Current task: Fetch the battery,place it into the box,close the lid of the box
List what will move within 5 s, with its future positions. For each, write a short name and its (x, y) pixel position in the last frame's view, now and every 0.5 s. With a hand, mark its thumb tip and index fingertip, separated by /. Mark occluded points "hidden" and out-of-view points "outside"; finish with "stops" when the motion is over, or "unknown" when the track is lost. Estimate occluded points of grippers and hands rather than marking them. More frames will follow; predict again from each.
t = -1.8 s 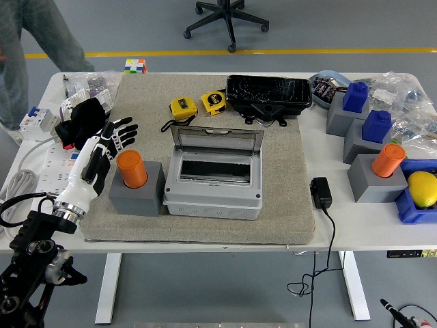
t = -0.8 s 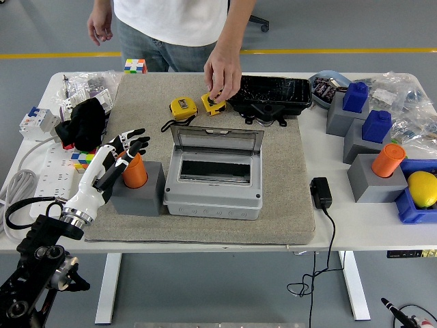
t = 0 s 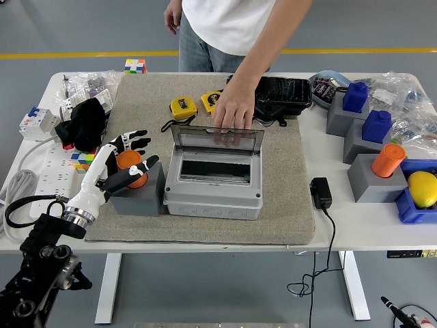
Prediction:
left robot hand: (158, 158)/(147, 132) (161, 162)/(149, 136) (163, 169)/(148, 139) (163, 167)/(149, 137) (163, 167)/(148, 139) (163, 167)/(148, 146) (164, 168)/(147, 159) (165, 168)/(146, 169) (165, 166)/(146, 168) (164, 161)/(145, 163) (164, 153)/(146, 154)

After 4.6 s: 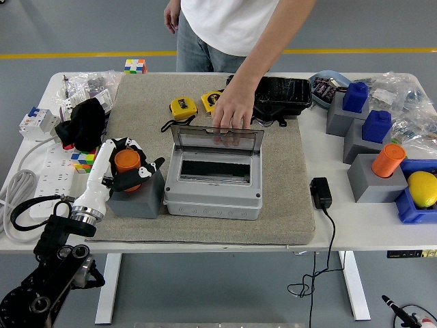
orange cylindrical battery: (130, 169) (130, 164) (134, 134) (188, 156) (226, 180) (231, 174) (228, 164) (225, 161) (229, 162) (231, 162) (233, 159)
left robot hand: (164, 159)/(145, 161) (165, 151)/(146, 152) (175, 138)/(155, 131) (223, 171)/(209, 156) (263, 197)/(243, 184) (267, 190)/(248, 178) (264, 178)/(246, 167) (262, 174)/(244, 163) (266, 175)/(247, 166) (268, 176)/(250, 166) (270, 173)/(251, 163)

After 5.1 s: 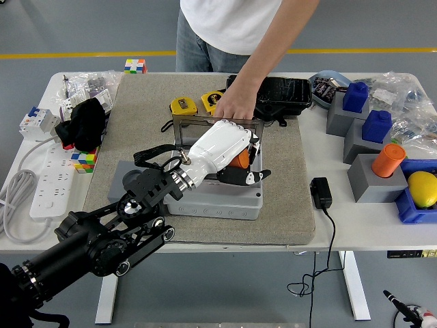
orange cylindrical battery: (233, 159) (232, 159) (233, 161) hidden hidden (231, 177) stops
tinted transparent box lid: (218, 134) (218, 133) (218, 133) (218, 133) (218, 135) (217, 139) (217, 139) (217, 140) (217, 144) (215, 162) (215, 166)
left robot hand: (270, 172)/(251, 162) (269, 173)/(251, 162) (269, 174)/(251, 163) (269, 176)/(262, 152) (277, 171)/(274, 120) (283, 151)/(274, 82) (265, 141)/(256, 84) (248, 148)/(235, 112) (240, 157)/(226, 126) (240, 185)/(227, 155) (239, 198)/(226, 169)

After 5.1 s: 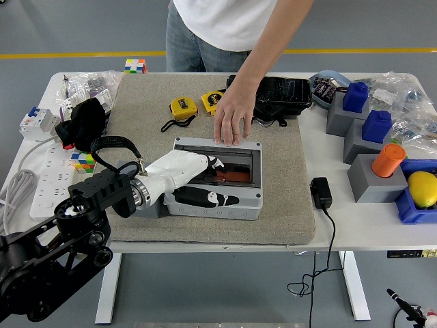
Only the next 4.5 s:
left robot hand: (239, 200)/(226, 171) (242, 175)/(231, 143) (231, 150)/(220, 118) (183, 96)/(178, 61) (129, 66)/(135, 46) (77, 49)/(99, 41) (69, 69)/(85, 65) (59, 78)/(72, 73) (47, 69)/(65, 65) (57, 73)/(68, 68)
human hand on the right: (216, 123)/(218, 143) (104, 63)/(96, 69) outside outside outside outside outside outside outside outside

